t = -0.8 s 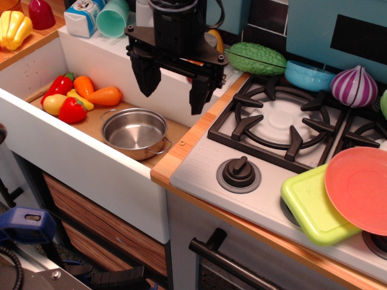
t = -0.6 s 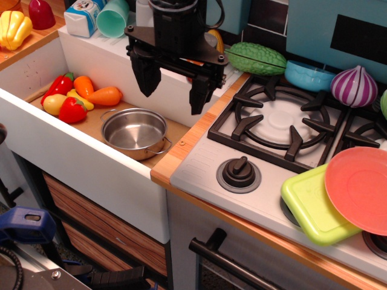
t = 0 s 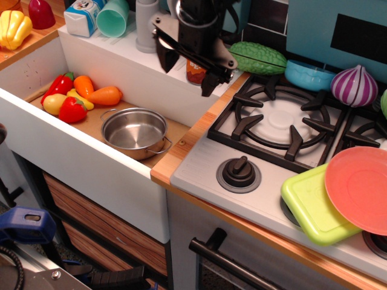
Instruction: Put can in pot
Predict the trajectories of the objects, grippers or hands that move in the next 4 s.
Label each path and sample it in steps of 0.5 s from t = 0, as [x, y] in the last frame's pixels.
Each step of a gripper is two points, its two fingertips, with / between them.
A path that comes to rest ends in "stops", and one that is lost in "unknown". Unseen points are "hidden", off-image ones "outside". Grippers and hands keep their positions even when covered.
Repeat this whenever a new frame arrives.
orange can of beans: [201, 59] [201, 59] [201, 59] [203, 57] [204, 54] [199, 53] [183, 60] [157, 74] [131, 88]
black robot gripper: [167, 72]/[205, 95] [171, 73]/[207, 94] [175, 73]/[209, 92] [179, 69]/[211, 87] [184, 60]/[212, 77] [181, 57]/[207, 72] [165, 64]/[191, 78] [138, 78]/[165, 92] [111, 91]/[138, 106]

